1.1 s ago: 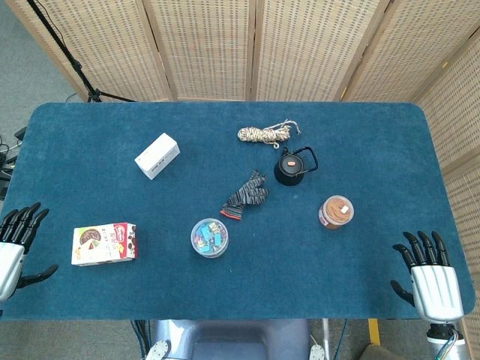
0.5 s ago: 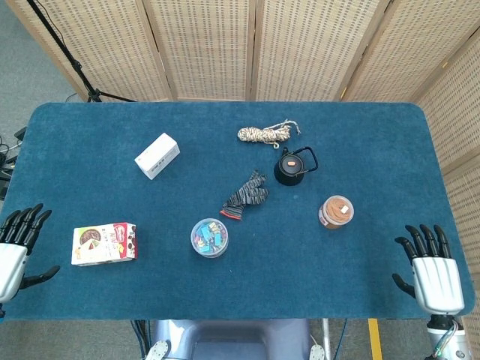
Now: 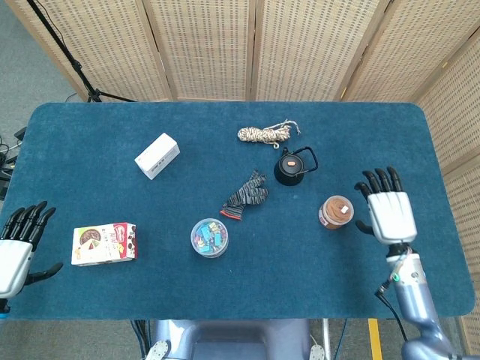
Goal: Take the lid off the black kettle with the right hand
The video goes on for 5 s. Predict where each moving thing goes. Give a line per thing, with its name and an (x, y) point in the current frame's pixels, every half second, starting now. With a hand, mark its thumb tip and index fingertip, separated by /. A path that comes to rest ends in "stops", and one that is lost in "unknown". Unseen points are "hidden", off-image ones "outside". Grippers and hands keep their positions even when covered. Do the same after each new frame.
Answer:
black kettle lid: (292, 164) (292, 164) (292, 164) (292, 164) (292, 164) (292, 164) (292, 164) (288, 162) (281, 170) (287, 195) (297, 207)
left robot hand: (62, 264)/(55, 209) (63, 257)/(55, 201) (61, 252)/(51, 196) (59, 249)/(48, 193) (60, 248)/(49, 192) (61, 248)/(50, 192) (60, 248)/(49, 192) (59, 248)/(48, 192) (60, 250)/(49, 194) (59, 254)/(49, 197) (59, 257)/(48, 200)
right robot hand: (357, 222)/(355, 187) (317, 187)/(316, 159) (299, 172)/(297, 152) (292, 166)/(289, 154) (291, 166)/(289, 156) (292, 166)/(290, 157) (292, 166)/(290, 158) (288, 164)/(285, 156) (280, 172)/(277, 163) (286, 198)/(283, 189) (296, 209)/(293, 196)

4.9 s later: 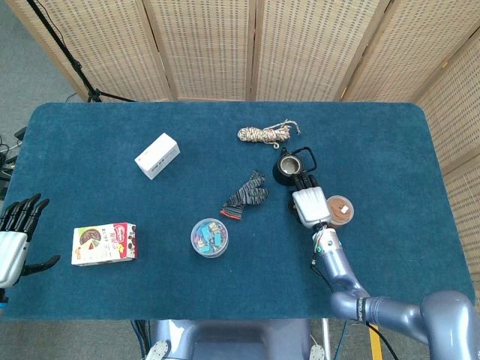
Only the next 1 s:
right robot hand: (295, 209)/(293, 199) (299, 212)/(291, 185) (354, 238)/(347, 189)

